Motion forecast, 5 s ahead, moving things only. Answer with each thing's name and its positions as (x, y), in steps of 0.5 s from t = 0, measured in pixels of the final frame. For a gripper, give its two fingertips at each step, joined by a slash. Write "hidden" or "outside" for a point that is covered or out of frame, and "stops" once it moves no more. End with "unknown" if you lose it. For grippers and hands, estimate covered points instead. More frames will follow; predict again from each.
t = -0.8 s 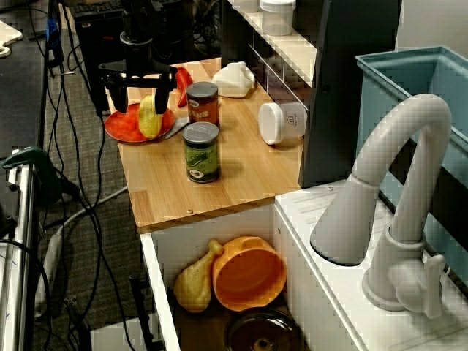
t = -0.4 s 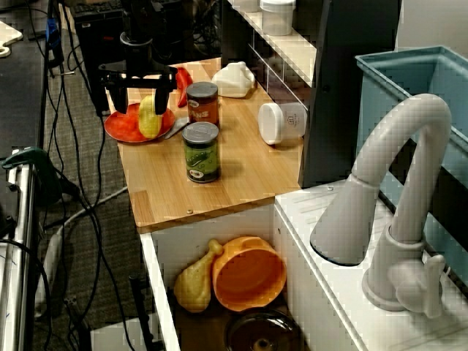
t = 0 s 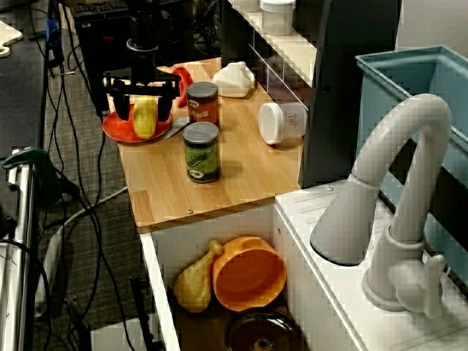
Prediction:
yellow toy corn cob: (146, 117) (147, 116) (148, 115) (146, 91) (139, 73) (127, 69) (118, 70) (115, 79) (121, 83) (127, 83) (128, 83)
black robot gripper: (124, 120)/(162, 121) (129, 121)/(163, 122) (134, 121)/(164, 123) (131, 98)/(161, 100) (125, 79)/(154, 83) (114, 73)/(142, 78) (105, 75)/(133, 79) (102, 83)/(130, 87) (109, 87)/(136, 91) (112, 88)/(142, 91) (113, 88)/(143, 91)

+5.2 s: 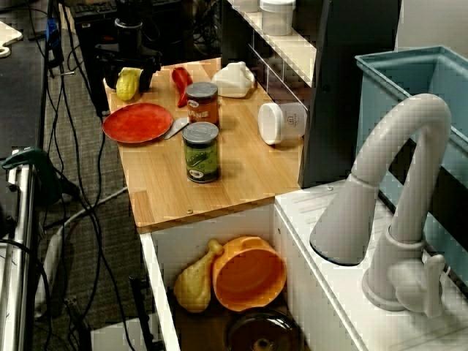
yellow toy corn cob: (128, 83) (129, 83) (133, 82) (134, 82) (136, 84) stops
black robot gripper: (113, 88)/(143, 91) (114, 86)/(146, 90) (120, 73)/(153, 78) (122, 74)/(156, 80) (133, 81)/(166, 88) (145, 80)/(176, 87) (148, 80)/(176, 89) (151, 84)/(182, 91) (161, 85)/(194, 91) (166, 95)/(202, 102) (171, 102)/(208, 110)

